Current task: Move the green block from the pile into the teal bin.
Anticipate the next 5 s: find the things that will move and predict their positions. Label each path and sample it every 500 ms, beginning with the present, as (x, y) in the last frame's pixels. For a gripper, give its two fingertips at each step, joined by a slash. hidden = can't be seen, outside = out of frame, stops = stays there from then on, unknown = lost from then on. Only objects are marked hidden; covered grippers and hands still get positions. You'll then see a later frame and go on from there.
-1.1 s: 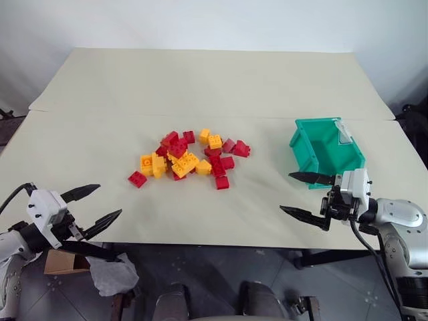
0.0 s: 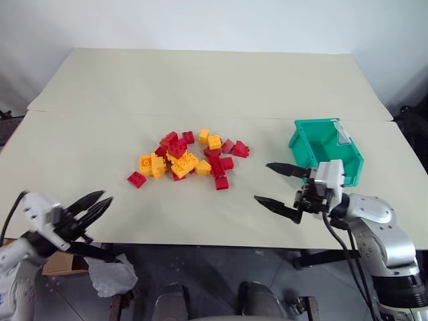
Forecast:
green block: hidden hidden (165, 146) (167, 149) (168, 152) (168, 152) (168, 152) (169, 152) (165, 152) (228, 157) (268, 178)
small red block: (177, 148) (177, 148) (141, 106) (146, 103) (150, 104) stops
small red block: (170, 140) (170, 140) hidden hidden (124, 143) hidden hidden hidden hidden (126, 142) (126, 142)
small red block: (163, 152) hidden (153, 145) (153, 142) (155, 145) (155, 145) (155, 145) (156, 145) hidden (158, 144) hidden
small yellow block: (174, 157) (174, 157) (145, 129) (149, 129) (148, 130) (148, 130) (148, 130) hidden hidden (151, 129) (151, 129)
long yellow block: (185, 165) (185, 165) (171, 156) (178, 159) (185, 164) (185, 164) (185, 164) (185, 164) (185, 164) (189, 163) (189, 163)
small yellow block: (203, 167) (203, 167) (203, 167) (208, 172) (214, 177) stops
small red block: (191, 167) hidden (191, 167) (196, 169) (203, 173) stops
left gripper: (104, 191)/(112, 197) (202, 174)/(204, 177) (160, 127)/(162, 129) (142, 152)/(146, 156) (116, 169)/(124, 175) (122, 155)/(136, 168) (152, 133)/(169, 153) (166, 137)/(179, 156) (167, 141)/(175, 154) (236, 148)/(237, 164) (258, 156)/(257, 177)
right gripper: (266, 165)/(254, 197) (286, 169)/(268, 197) (283, 169)/(264, 197) (277, 166)/(258, 195) (272, 162)/(253, 193) (267, 160)/(250, 191) (265, 159)/(249, 189) (266, 159)/(249, 188) (267, 157)/(249, 187) (297, 170)/(274, 197) (310, 178)/(287, 203)

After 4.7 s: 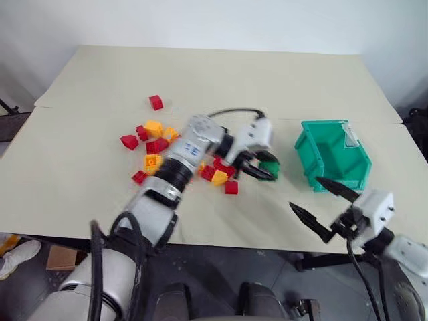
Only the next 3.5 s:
green block: (269, 170) (268, 183) (267, 196) (270, 192) (275, 188) (345, 142) (323, 158) (323, 158)
left gripper: (280, 162)/(276, 179) (244, 152)/(243, 177) (209, 142)/(211, 175) (179, 159)/(184, 191) (164, 172)/(173, 204) (204, 159)/(216, 188) (201, 152)/(216, 181) (146, 175)/(161, 199)
right gripper: (315, 178)/(289, 202) (307, 179)/(286, 204) (300, 179)/(282, 205) (286, 178)/(273, 199) (282, 181)/(272, 195) (353, 142)/(337, 148) (354, 134)/(328, 147) (315, 156)/(300, 187)

